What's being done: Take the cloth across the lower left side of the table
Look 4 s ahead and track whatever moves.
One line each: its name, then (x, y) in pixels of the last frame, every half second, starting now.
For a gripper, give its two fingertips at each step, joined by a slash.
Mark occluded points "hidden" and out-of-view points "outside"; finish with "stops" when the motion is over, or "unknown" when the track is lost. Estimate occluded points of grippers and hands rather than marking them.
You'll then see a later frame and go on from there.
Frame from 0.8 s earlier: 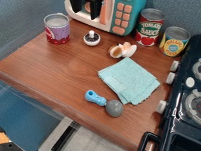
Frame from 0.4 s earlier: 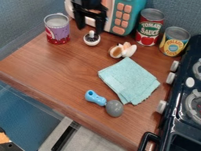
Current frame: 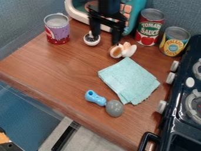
light blue cloth: (129, 81) (129, 81) (129, 81) (128, 81) (124, 81) (103, 74) (69, 71) (46, 67) (32, 64)
white and brown plush toy: (123, 51) (123, 51) (123, 51) (123, 51) hidden (118, 52) stops
black robot gripper: (95, 37)/(115, 44) (125, 54)/(143, 66) (126, 66)/(141, 81) (117, 69)/(131, 82) (110, 71)/(123, 84) (88, 67)/(103, 78) (52, 67)/(70, 74) (28, 65)/(47, 70) (13, 64)/(34, 67)

